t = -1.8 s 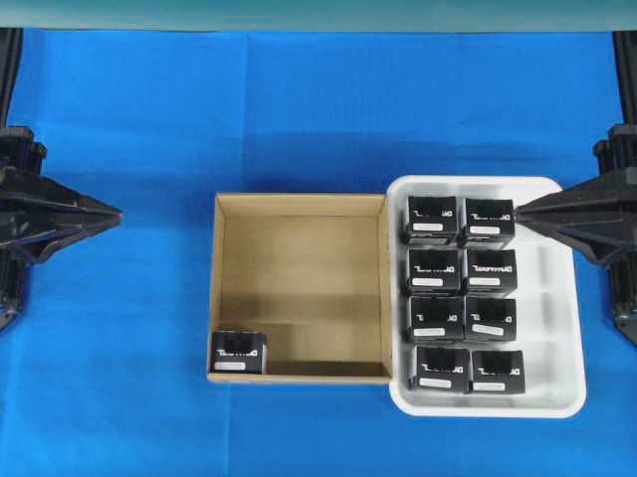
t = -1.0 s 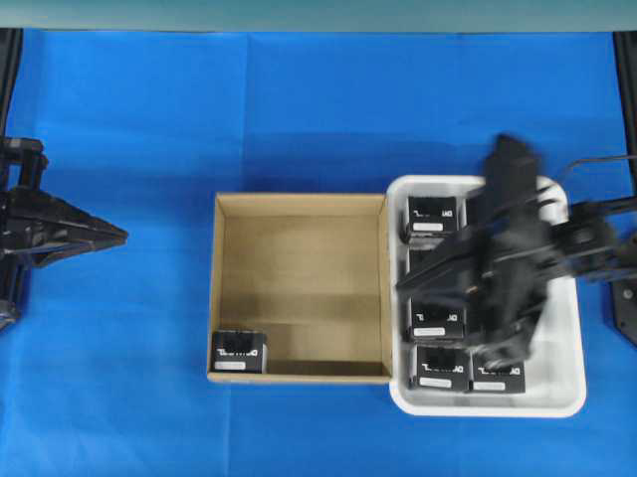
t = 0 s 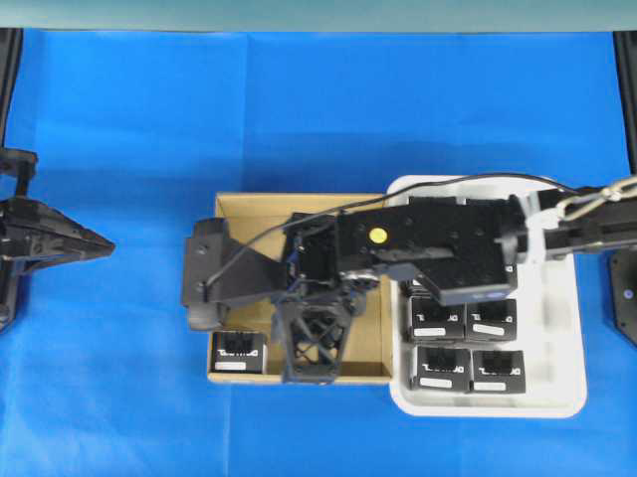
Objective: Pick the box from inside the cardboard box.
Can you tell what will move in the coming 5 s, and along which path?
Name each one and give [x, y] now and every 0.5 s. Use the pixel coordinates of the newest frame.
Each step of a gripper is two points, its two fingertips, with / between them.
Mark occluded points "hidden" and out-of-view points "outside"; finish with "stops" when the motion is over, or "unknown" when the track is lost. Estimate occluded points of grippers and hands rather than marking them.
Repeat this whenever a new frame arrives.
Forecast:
black box with white label: [239, 353] [239, 353] [239, 353] [239, 351] [239, 341] [240, 332] [240, 320] [241, 315] [242, 316] [242, 316] [250, 292]
robot's right gripper: [287, 326]/[286, 304] [264, 351]/[269, 282] [233, 370]/[242, 305] [232, 370]/[239, 307] [229, 369]/[236, 308] [227, 353]/[235, 292] [226, 317]/[235, 257] [225, 325]/[227, 262] [235, 330]/[232, 265] [235, 340]/[231, 278] [242, 334]/[237, 282]

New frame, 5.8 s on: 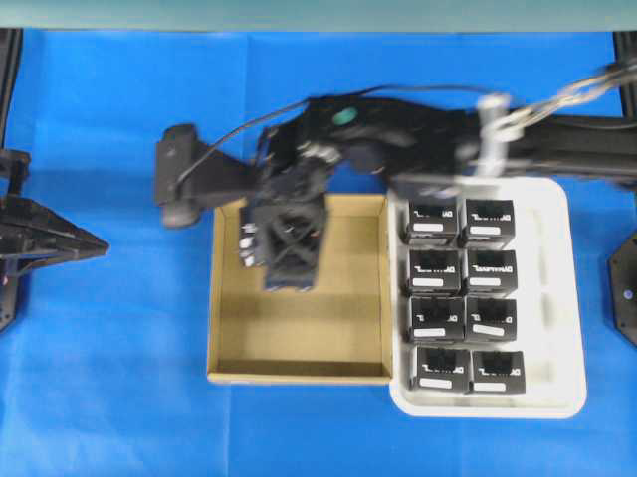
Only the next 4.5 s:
black box with white label: [266, 243] [400, 197] [522, 224] [559, 254] [552, 254] [543, 261] [541, 267] stops
robot's left gripper: [106, 245]/[106, 245] [105, 246]/[105, 246] [94, 235]/[94, 235] [86, 217]/[86, 217] [89, 210]/[89, 210] [98, 212]/[98, 212] [98, 212]/[98, 212] [98, 212]/[98, 212] [99, 213]/[99, 213] [112, 217]/[112, 217]
robot's right gripper: [265, 262]/[261, 219] [393, 222]/[388, 176] [531, 245]/[526, 200] [565, 277]/[560, 236] [549, 276]/[543, 236] [536, 283]/[530, 244] [544, 301]/[536, 240] [541, 294]/[532, 231] [536, 262]/[534, 192] [534, 249]/[531, 166]

